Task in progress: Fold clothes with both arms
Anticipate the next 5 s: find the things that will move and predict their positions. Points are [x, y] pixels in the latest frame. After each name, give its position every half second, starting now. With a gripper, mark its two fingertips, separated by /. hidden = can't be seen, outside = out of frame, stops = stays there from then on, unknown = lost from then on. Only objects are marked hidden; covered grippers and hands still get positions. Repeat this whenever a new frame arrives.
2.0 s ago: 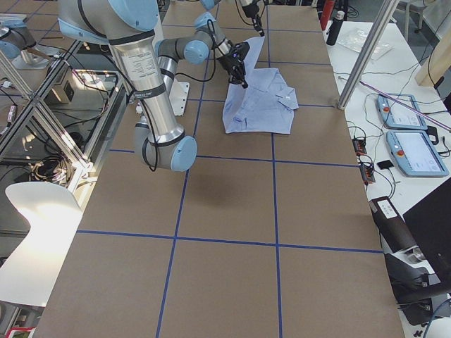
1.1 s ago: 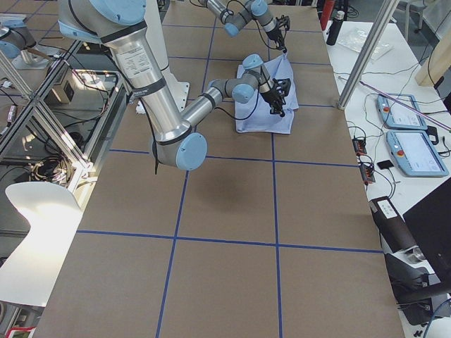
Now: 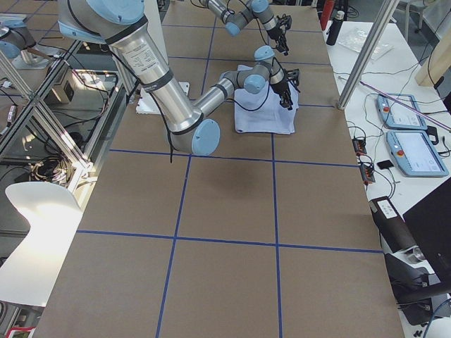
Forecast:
light blue shirt: [266, 101] [266, 100] [266, 100] [266, 100] [266, 100] [266, 98] [266, 96] [274, 90] [288, 80] stops
robot's left gripper: [287, 52]/[286, 55] [272, 45]/[268, 52] [249, 56]/[246, 62] [246, 62]/[244, 68] [245, 65]/[243, 71] [240, 71]/[239, 73] [240, 69]/[240, 69] [268, 54]/[268, 54] [300, 52]/[300, 52] [311, 53]/[310, 55] [299, 40]/[295, 47]
robot's right gripper: [291, 106]/[290, 109] [282, 100]/[283, 113] [277, 101]/[278, 114] [277, 101]/[278, 115] [278, 101]/[279, 115] [277, 102]/[278, 116] [276, 102]/[277, 115] [274, 99]/[275, 113] [273, 92]/[275, 106] [267, 86]/[268, 100] [256, 80]/[251, 93]

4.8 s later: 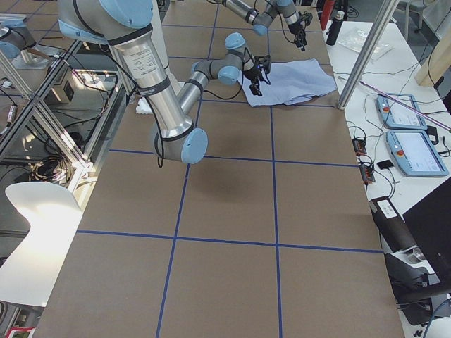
light blue shirt: [288, 83] [288, 83] [288, 83] [288, 83] [288, 83] [288, 83] [285, 84] [282, 85] [279, 87] [271, 89] [264, 91]
robot's left gripper: [304, 45]/[302, 50] [296, 37]/[292, 44] [295, 37]/[291, 44] [295, 37]/[291, 44] [295, 37]/[290, 44] [294, 37]/[290, 44] [294, 37]/[290, 44] [294, 36]/[290, 44] [291, 36]/[287, 43] [274, 37]/[271, 41] [241, 49]/[241, 50]
robot's right gripper: [261, 81]/[259, 95] [251, 84]/[243, 95] [255, 92]/[247, 102] [256, 94]/[250, 103] [255, 94]/[249, 102] [254, 96]/[249, 103] [253, 98]/[251, 101] [253, 97]/[252, 97] [239, 98]/[239, 98] [222, 96]/[222, 96] [221, 95]/[221, 95]

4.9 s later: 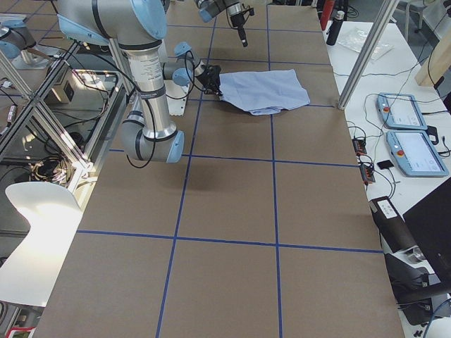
light blue shirt: [264, 91] [264, 91] [264, 91] [264, 91] [264, 91] [264, 91] [264, 91] [264, 91] [264, 91] [259, 92] [253, 92]
robot's left gripper: [244, 47]/[244, 48] [221, 64]/[224, 64] [210, 74]/[215, 75] [209, 75]/[213, 77] [209, 77]/[213, 78] [209, 77]/[213, 79] [209, 78]/[213, 80] [210, 80]/[212, 81] [211, 79]/[211, 79] [209, 68]/[209, 68] [208, 52]/[208, 51]
robot's right gripper: [221, 95]/[221, 95] [221, 95]/[221, 95] [221, 95]/[221, 95] [221, 95]/[221, 95] [221, 95]/[221, 96] [221, 95]/[221, 96] [221, 96]/[221, 96] [221, 95]/[221, 96] [221, 97]/[220, 98] [213, 91]/[212, 92] [208, 79]/[207, 80]

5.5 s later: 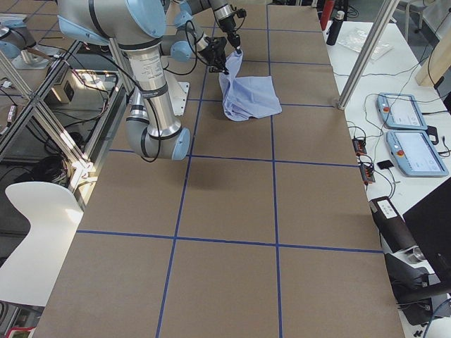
light blue shirt: [247, 93] [252, 93] [257, 93] [258, 94] stops
robot's left gripper: [238, 54]/[238, 54] [263, 55]/[263, 55] [270, 66]/[270, 66] [271, 72]/[271, 72] [273, 69]/[274, 72] [274, 46]/[272, 52] [274, 16]/[268, 23] outside/[261, 3] outside outside outside
robot's right gripper: [226, 74]/[226, 74] [252, 73]/[251, 74] [274, 82]/[274, 83] [279, 91]/[279, 91] [281, 88]/[280, 92] [283, 80]/[282, 91] [272, 108]/[276, 122] [253, 158]/[261, 176] [218, 196]/[220, 219] [210, 204]/[210, 228] [211, 204]/[210, 228]

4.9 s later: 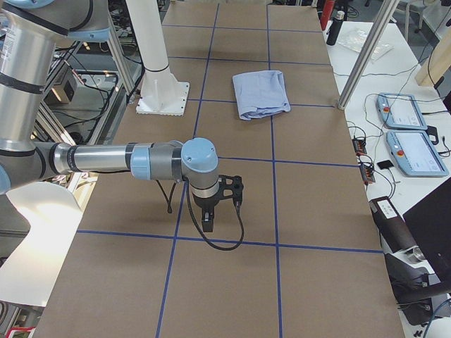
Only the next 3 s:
robot's right gripper: [211, 204]/[210, 228] [211, 204]/[210, 229] [211, 204]/[210, 228] [216, 201]/[215, 226] stops

